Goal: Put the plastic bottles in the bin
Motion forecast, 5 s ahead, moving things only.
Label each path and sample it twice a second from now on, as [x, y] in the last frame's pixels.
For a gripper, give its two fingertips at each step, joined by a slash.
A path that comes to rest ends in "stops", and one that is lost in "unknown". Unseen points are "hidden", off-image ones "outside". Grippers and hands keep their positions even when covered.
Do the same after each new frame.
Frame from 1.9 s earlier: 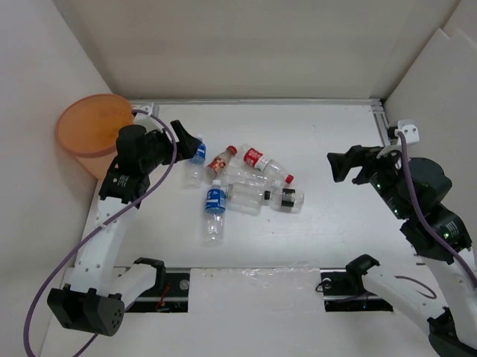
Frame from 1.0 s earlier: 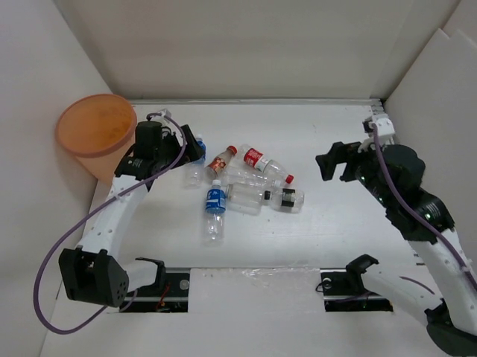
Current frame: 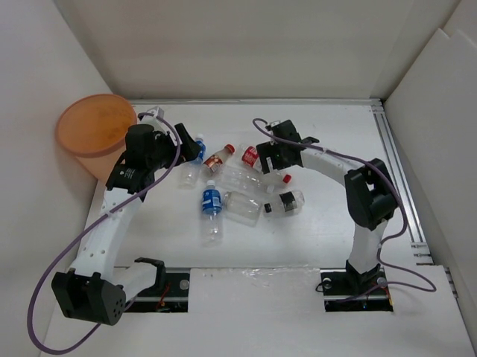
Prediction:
large red-label bottle: [262, 162] [266, 150] [275, 131] [252, 122] [229, 122] [199, 109] [110, 87] hidden [109, 142] stops
clear bottle with white cap: [246, 180] [247, 178] [247, 178] [247, 178] [247, 178] [247, 178] [247, 178] [247, 179] [247, 179] [253, 160] [259, 138]
blue-label water bottle: [212, 212] [206, 211] [203, 208] [202, 207] [204, 208] [205, 210] stops
clear plastic jar: [242, 205] [238, 217] [233, 225] [232, 226] [232, 225] [234, 222] [238, 217] stops
robot's left gripper: [175, 154]/[200, 147] [177, 155]/[201, 148] [180, 155]/[204, 149] [219, 127]/[238, 128] [221, 117]/[239, 117] [198, 93]/[208, 89] [88, 73]/[100, 63] [52, 122]/[72, 98] [73, 105]/[96, 83] [146, 90]/[166, 80] [168, 91]/[184, 86]
robot's right gripper: [264, 170]/[285, 164] [275, 170]/[281, 168] [282, 156]/[290, 155] [252, 143]/[259, 139] [237, 154]/[243, 148] [231, 155]/[250, 140] [246, 158]/[265, 147] [247, 164]/[266, 153] [241, 161]/[260, 149] [253, 186]/[269, 175] [259, 179]/[269, 173]

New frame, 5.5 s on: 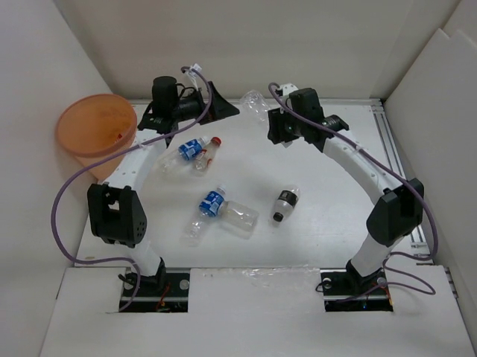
clear bottle with white cap: [265, 117] [227, 108] [186, 102] [137, 99] [103, 105] [95, 134] [94, 138] [94, 138] hidden [91, 140] [91, 140]
small black-label bottle: [286, 203] [286, 203] [286, 203] [286, 203] [286, 203] [286, 203] hidden hidden [290, 184] [285, 149] [264, 141]
small red-capped bottle: [206, 155] [212, 156] [218, 157] [226, 158] [242, 158] [255, 157] [267, 152] [277, 144] [286, 135] [289, 127] [291, 116]
robot's left gripper: [225, 115]/[239, 110] [243, 113]/[261, 110] [241, 100]/[249, 98] [116, 83]/[123, 76] [74, 88]/[84, 80] [59, 108]/[82, 85] [54, 106]/[78, 81] [67, 99]/[91, 77] [128, 84]/[154, 71] [229, 105]/[248, 108] [250, 114]/[262, 122]
robot's right gripper: [269, 137]/[282, 132] [255, 138]/[266, 133] [241, 146]/[259, 135] [273, 153]/[296, 146] [288, 196]/[313, 195] [283, 210]/[308, 211] [275, 204]/[298, 208] [276, 196]/[295, 200] [283, 188]/[295, 191] [279, 152]/[291, 149] [252, 152]/[262, 147]

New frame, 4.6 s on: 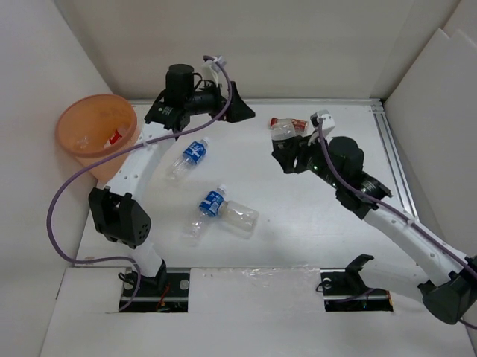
small black-label bottle: [284, 143] [260, 141] [255, 133] [258, 125] [256, 121] [215, 97] [95, 94] hidden hidden hidden hidden
small red-capped bottle: [289, 126] [291, 115] [291, 106] [287, 98] stops
robot's left gripper: [237, 109]/[254, 113] [250, 114]/[262, 122] [252, 115]/[262, 125] [255, 117]/[262, 123] [254, 114]/[260, 119] [205, 86]/[216, 87] [79, 95]/[91, 83] [67, 118]/[86, 93] [97, 94]/[119, 75] [182, 94]/[199, 88] [194, 96]/[210, 92]
robot's right gripper: [274, 151]/[285, 148] [251, 150]/[261, 145] [244, 145]/[252, 138] [248, 136]/[256, 129] [245, 136]/[255, 127] [240, 141]/[254, 125] [249, 139]/[264, 127] [255, 132]/[272, 127] [246, 176]/[264, 163] [269, 117]/[290, 116] [293, 109]/[310, 115]

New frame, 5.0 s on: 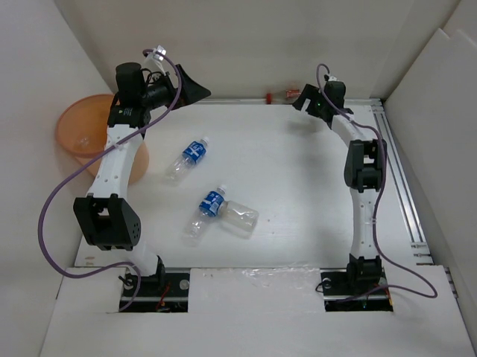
small red-capped bottle: [284, 97] [284, 97] [284, 97] [284, 97] [279, 97] [276, 97] stops
robot's left gripper: [194, 97]/[210, 92] [196, 97]/[211, 93] [199, 98]/[214, 95] [210, 105]/[224, 102] [211, 105]/[225, 102] [211, 105]/[225, 102] [213, 106]/[226, 102] [215, 106]/[228, 103] [215, 108]/[228, 104] [204, 107]/[222, 102] [144, 99]/[173, 88]
robot's right gripper: [294, 105]/[311, 110] [294, 98]/[308, 104] [297, 94]/[311, 100] [293, 97]/[305, 102] [284, 98]/[296, 102] [281, 98]/[294, 100] [287, 98]/[292, 99] [286, 97]/[293, 98] [284, 97]/[287, 98] [283, 105]/[291, 106] [267, 103]/[292, 99]

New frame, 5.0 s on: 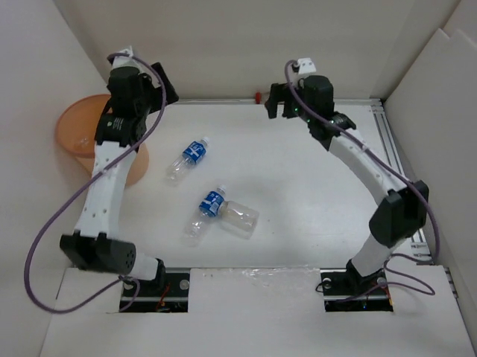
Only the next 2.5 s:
robot's left gripper: [144, 99]/[173, 88] [121, 142]/[151, 127] [123, 152]/[153, 138] [125, 162]/[153, 147] [125, 161]/[154, 146] [128, 160]/[157, 146]
robot's right gripper: [267, 104]/[292, 99] [322, 138]/[356, 132] [347, 156]/[383, 151] [350, 157]/[387, 153] [349, 156]/[385, 151] [352, 158]/[389, 154]

